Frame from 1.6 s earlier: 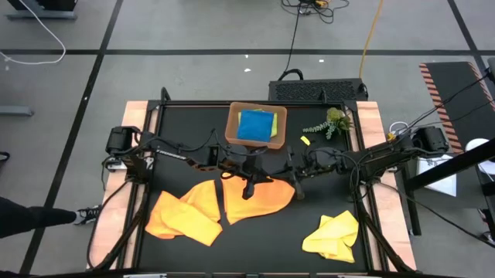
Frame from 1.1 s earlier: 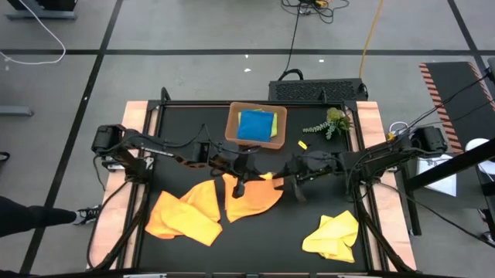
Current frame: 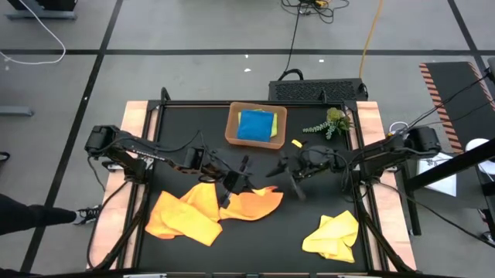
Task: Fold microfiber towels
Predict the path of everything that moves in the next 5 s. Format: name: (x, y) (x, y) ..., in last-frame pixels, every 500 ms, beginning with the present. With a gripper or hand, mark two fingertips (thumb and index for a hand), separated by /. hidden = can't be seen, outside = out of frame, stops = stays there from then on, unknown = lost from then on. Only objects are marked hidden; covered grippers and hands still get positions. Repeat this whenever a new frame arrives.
orange microfiber towel: (249, 203) (249, 201) (250, 198) (254, 201) (269, 218) (277, 228) (271, 220) (276, 220) (272, 238) (257, 225) (253, 202)
left gripper: (254, 193)/(256, 190) (253, 188)/(255, 186) (252, 183)/(253, 182) (253, 184)/(253, 183) (254, 204)/(255, 203) (254, 222)/(254, 220) (254, 212)/(255, 211) (253, 215)/(253, 214) (249, 233)/(250, 231) (245, 205)/(247, 203) (244, 177)/(245, 175)
right gripper: (271, 186)/(266, 176) (271, 194)/(269, 187) (271, 202)/(272, 197) (277, 208)/(277, 206) (296, 216)/(295, 214) (302, 228)/(301, 226) (295, 218)/(293, 217) (297, 222)/(296, 221) (294, 235)/(293, 234) (283, 214)/(282, 212) (281, 182)/(280, 180)

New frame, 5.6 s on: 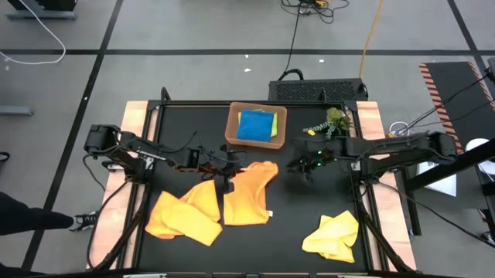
left gripper: (244, 172)/(244, 171) (245, 172)/(246, 170) (245, 171)/(246, 170) (246, 172)/(247, 170) (247, 182)/(247, 181) (246, 182)/(246, 181) (245, 180)/(245, 178) (243, 175)/(243, 174) (243, 165)/(243, 164) (243, 169)/(243, 165) (239, 175)/(238, 161)
right gripper: (287, 171)/(286, 165) (266, 189)/(271, 179) (264, 196)/(263, 188) (275, 186)/(272, 177) (273, 176)/(267, 169) (272, 181)/(267, 173) (274, 179)/(271, 171) (279, 175)/(278, 172) (289, 170)/(289, 168) (286, 172)/(286, 168) (280, 180)/(280, 172)

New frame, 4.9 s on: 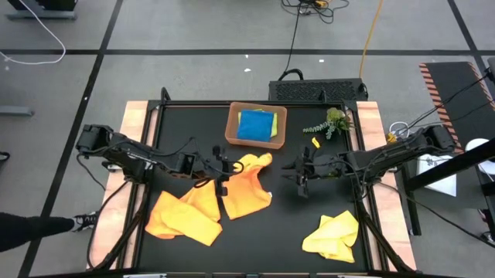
left gripper: (239, 175)/(239, 161) (238, 175)/(236, 163) (250, 193)/(248, 182) (255, 200)/(254, 190) (256, 203)/(256, 193) (259, 201)/(257, 192) (262, 198)/(258, 189) (265, 195)/(259, 187) (259, 187)/(256, 179) (254, 185)/(252, 180) (248, 183)/(247, 181)
right gripper: (282, 176)/(282, 168) (276, 197)/(275, 188) (272, 199)/(269, 190) (267, 198)/(267, 194) (262, 193)/(262, 190) (260, 186)/(260, 184) (258, 180)/(258, 178) (257, 174)/(257, 172) (257, 174)/(257, 172) (258, 177)/(259, 174) (261, 182)/(261, 175)

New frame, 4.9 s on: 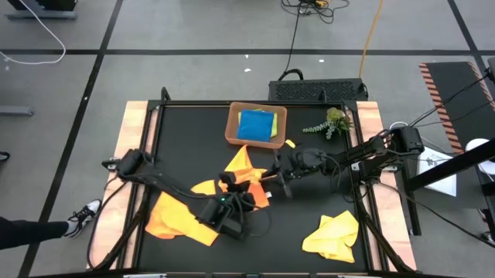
orange microfiber towel: (244, 178) (245, 179) (245, 179) (247, 182) (257, 193) (267, 205) (265, 224) (261, 232) (266, 212) (268, 198) (268, 207)
left gripper: (250, 183)/(249, 181) (244, 183)/(243, 181) (244, 182)/(244, 181) (244, 184)/(243, 183) (240, 194)/(239, 192) (236, 204)/(236, 202) (231, 208)/(231, 206) (231, 198)/(231, 196) (239, 176)/(239, 174) (244, 170)/(244, 168) (241, 190)/(241, 188)
right gripper: (260, 181)/(261, 175) (267, 187)/(265, 175) (276, 189)/(275, 176) (277, 192)/(277, 179) (288, 202)/(289, 189) (300, 213)/(301, 200) (304, 221)/(304, 212) (302, 208)/(303, 205) (301, 175)/(301, 173) (299, 169)/(299, 166) (298, 202)/(298, 199)
human hand: outside outside outside (5, 247)/(10, 254) (5, 240)/(10, 248) (5, 234)/(9, 242) outside outside outside outside outside

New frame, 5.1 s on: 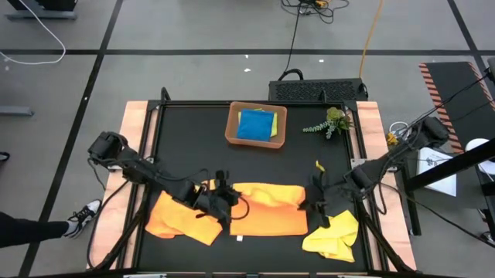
orange microfiber towel: (268, 209) (269, 213) (270, 215) (270, 215) (271, 214) (273, 197) stops
left gripper: (241, 195)/(241, 192) (243, 210)/(243, 208) (240, 225)/(242, 218) (237, 221)/(241, 209) (241, 201)/(242, 195) (244, 189)/(244, 184) (243, 211)/(247, 200) (243, 224)/(248, 213) (250, 222)/(254, 214) (258, 216)/(262, 212) (265, 208)/(266, 206)
right gripper: (298, 209)/(298, 207) (302, 228)/(301, 224) (306, 239)/(302, 233) (298, 223)/(295, 215) (289, 198)/(291, 189) (288, 180)/(291, 172) stops

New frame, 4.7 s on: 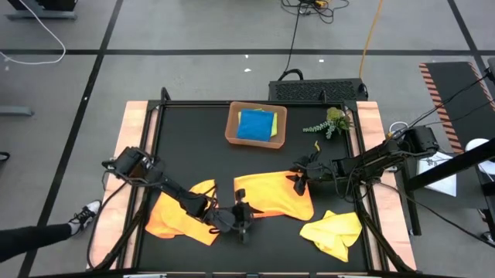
left gripper: (261, 215)/(264, 212) (268, 204)/(268, 202) (267, 203)/(266, 202) (261, 205)/(260, 203) (256, 207)/(253, 205) (249, 208)/(246, 205) (241, 209)/(238, 206) (242, 210)/(238, 207) (244, 212)/(239, 208) (247, 215)/(240, 210) (249, 217)/(241, 212)
human hand: outside outside outside outside outside (23, 201)/(22, 208) (22, 194)/(21, 201) (18, 192)/(17, 199) (15, 198)/(14, 205) (12, 204)/(11, 211) (10, 208)/(9, 216)

